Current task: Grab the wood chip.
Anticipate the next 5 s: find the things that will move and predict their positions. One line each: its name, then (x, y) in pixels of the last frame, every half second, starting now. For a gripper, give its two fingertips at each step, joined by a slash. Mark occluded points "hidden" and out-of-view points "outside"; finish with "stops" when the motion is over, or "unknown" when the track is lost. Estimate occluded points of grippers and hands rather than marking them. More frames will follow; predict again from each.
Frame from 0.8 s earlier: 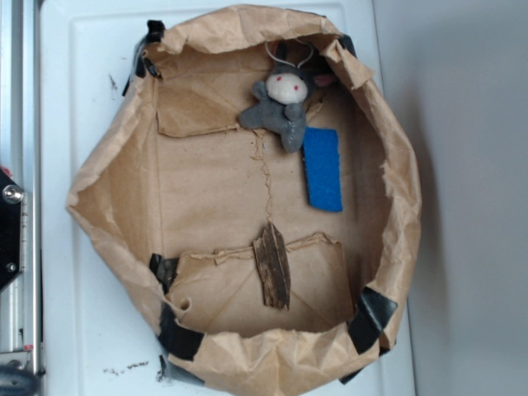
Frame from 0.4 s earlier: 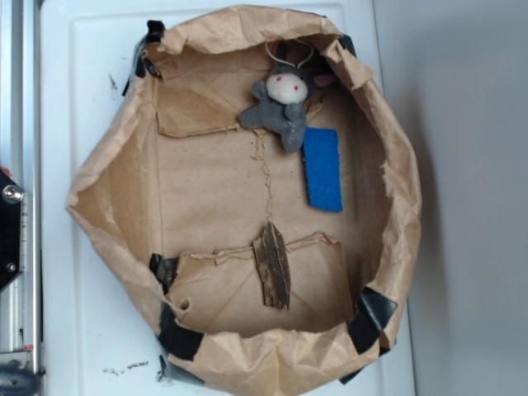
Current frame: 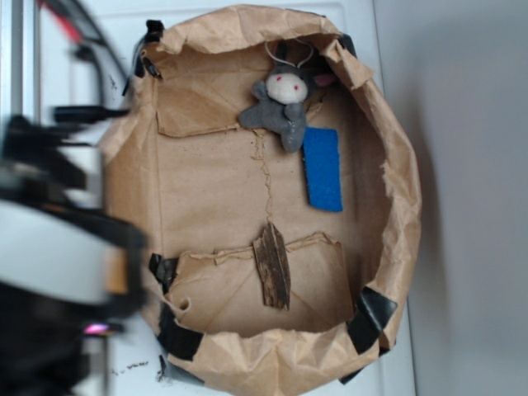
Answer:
black robot gripper: outside outside (274, 231)/(227, 318) (286, 216)/(225, 272) (293, 215)/(223, 252) (307, 225)/(240, 248) (309, 235)/(246, 260) (302, 256)/(247, 270) (291, 262)/(255, 270) (273, 234)/(243, 242) (289, 169)/(254, 180)

